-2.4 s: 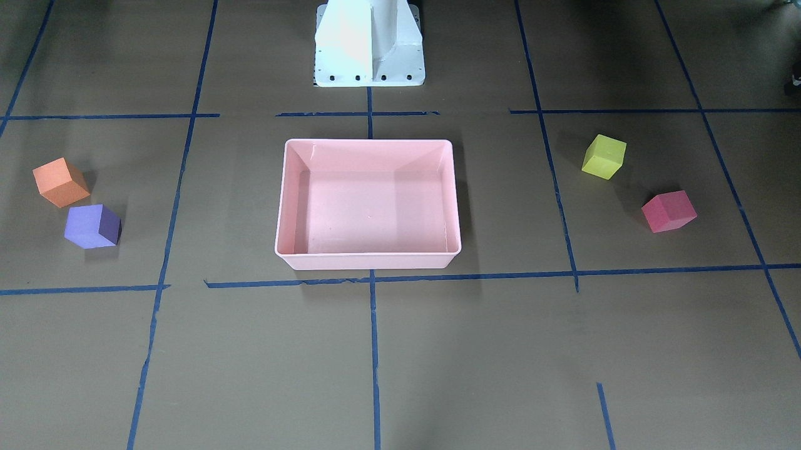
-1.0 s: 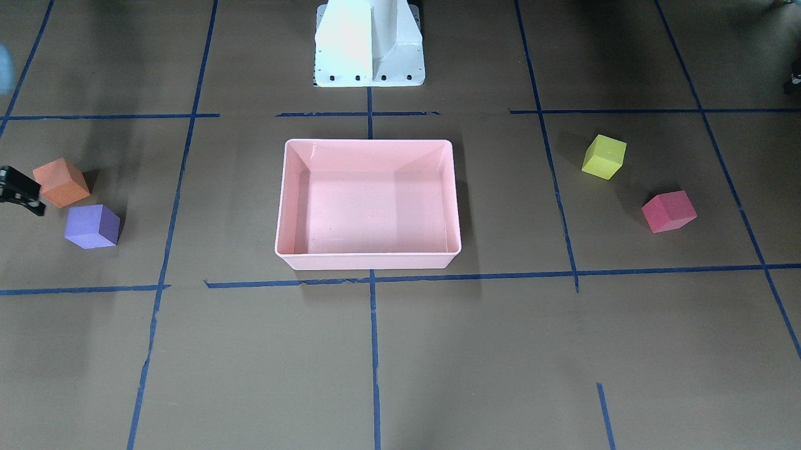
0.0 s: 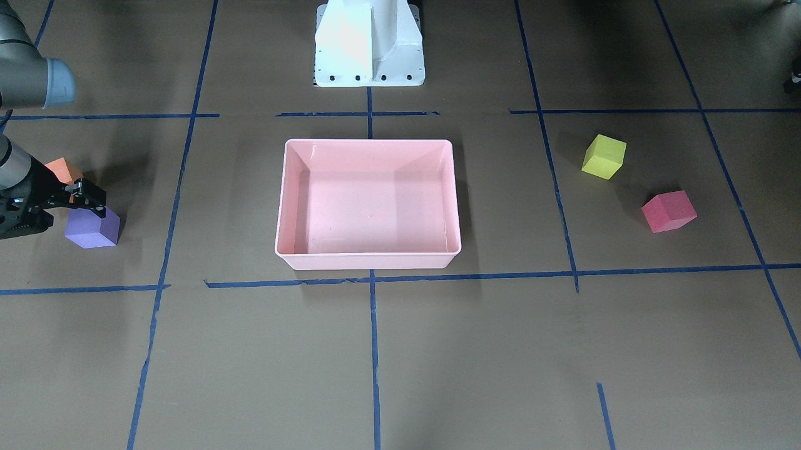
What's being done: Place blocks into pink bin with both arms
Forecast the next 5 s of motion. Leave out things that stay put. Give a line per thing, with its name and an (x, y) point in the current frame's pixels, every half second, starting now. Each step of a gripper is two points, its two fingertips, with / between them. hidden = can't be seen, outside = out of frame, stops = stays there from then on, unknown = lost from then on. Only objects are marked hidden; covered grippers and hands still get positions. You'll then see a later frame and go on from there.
purple block: (93, 226) (108, 229) (123, 231) (138, 234) (242, 202) (335, 171) (365, 176) (382, 199) (397, 217) stops
robot's left gripper: outside/(788, 91) outside/(788, 90) outside/(787, 89) outside/(787, 87) outside/(790, 97) outside/(792, 107) (796, 139)/(744, 127) (756, 171)/(713, 170) (715, 195)/(678, 201) (695, 204)/(658, 210) (686, 206)/(650, 212)
robot's right gripper: (103, 215)/(54, 223) (112, 219)/(64, 227) (116, 224)/(81, 231) (157, 228)/(124, 234) (258, 211)/(225, 211) (362, 166)/(329, 162) (394, 158)/(347, 152) (365, 175)/(314, 174) (342, 178)/(290, 178) (337, 177)/(286, 177) (334, 178)/(283, 177)

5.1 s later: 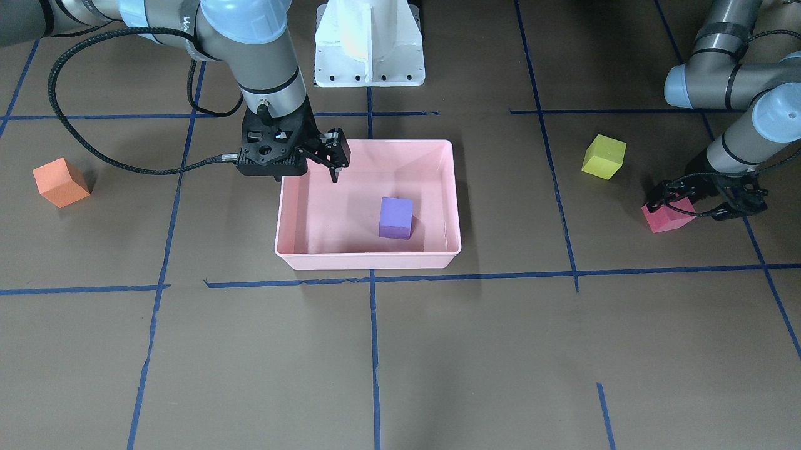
red block: (668, 211) (666, 214) (622, 218) (566, 217) (482, 202) (398, 186) (390, 185) stops
orange block: (61, 183) (61, 183) (61, 183) (61, 183) (61, 183) (61, 183) (61, 183) (61, 183) (61, 183) (75, 183) (126, 176)
robot's left gripper: (685, 207)/(650, 212) (673, 214)/(647, 217) (646, 222)/(618, 223) (564, 210)/(532, 213) (428, 174)/(395, 175) (420, 160)/(373, 159) (419, 158)/(372, 157) (420, 158)/(374, 157) (423, 158)/(376, 157) (434, 160)/(388, 159) (488, 163)/(440, 155)
robot's right gripper: (334, 178)/(282, 177) (330, 174)/(279, 174) (307, 171)/(255, 174) (218, 161)/(163, 170) (108, 151)/(50, 165) (72, 141)/(18, 157) (61, 149)/(11, 166) (74, 167)/(26, 184) (82, 174)/(38, 189) (91, 178)/(63, 188) (143, 187)/(115, 194)

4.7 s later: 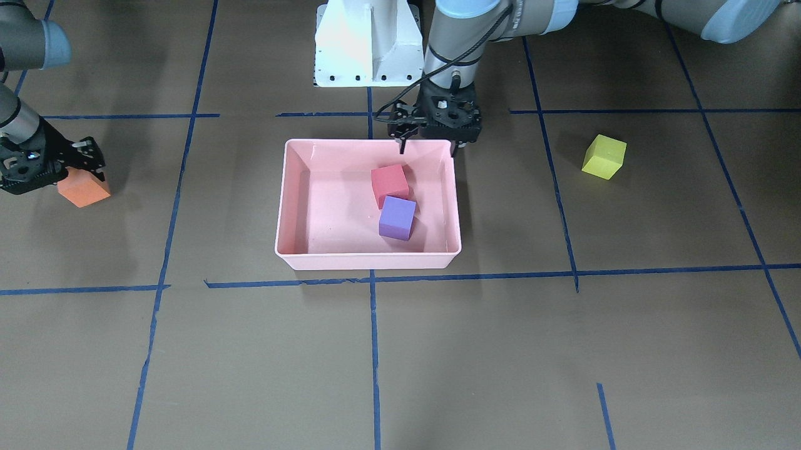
orange block: (83, 183) (168, 170) (254, 157) (319, 154) (330, 175) (342, 196) (347, 205) stops
yellow block: (603, 156) (603, 156) (603, 156) (603, 156) (603, 156) (603, 156) (603, 156) (599, 153) (593, 149) (569, 147) (524, 145)
robot's left gripper: (455, 160)/(408, 156) (528, 167)/(480, 155) (597, 170)/(551, 155) (623, 162)/(580, 145) (632, 170)/(590, 156) (633, 171)/(592, 160) (624, 169)/(584, 159) (612, 168)/(582, 160) (599, 159)/(575, 151) (578, 159)/(550, 153) (494, 149)/(463, 147)
robot's right gripper: (108, 181)/(80, 190) (189, 183)/(159, 187) (295, 149)/(264, 146) (345, 150)/(304, 143) (346, 151)/(299, 144) (340, 157)/(294, 150) (338, 158)/(292, 151) (337, 157)/(291, 150) (317, 165)/(268, 162) (253, 183)/(199, 188) (130, 200)/(71, 213)

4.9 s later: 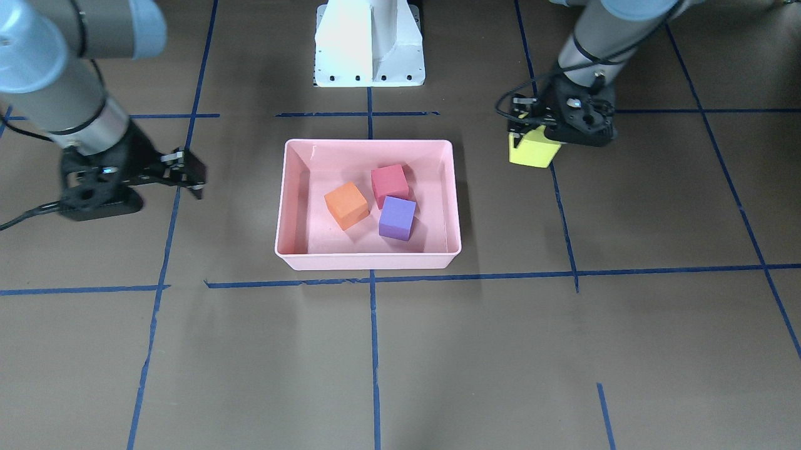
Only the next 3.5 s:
yellow block: (534, 145) (472, 143) (429, 148) (428, 169) (427, 185) stops
robot's left gripper: (512, 149)/(481, 147) (445, 149)/(414, 148) (447, 143)/(397, 142) (477, 151)/(427, 147) (589, 180)/(536, 167) (757, 176)/(701, 162) outside/(796, 131) outside
robot's right gripper: (154, 199)/(96, 211) (53, 197)/outside (39, 194)/outside (1, 188)/outside outside outside stops

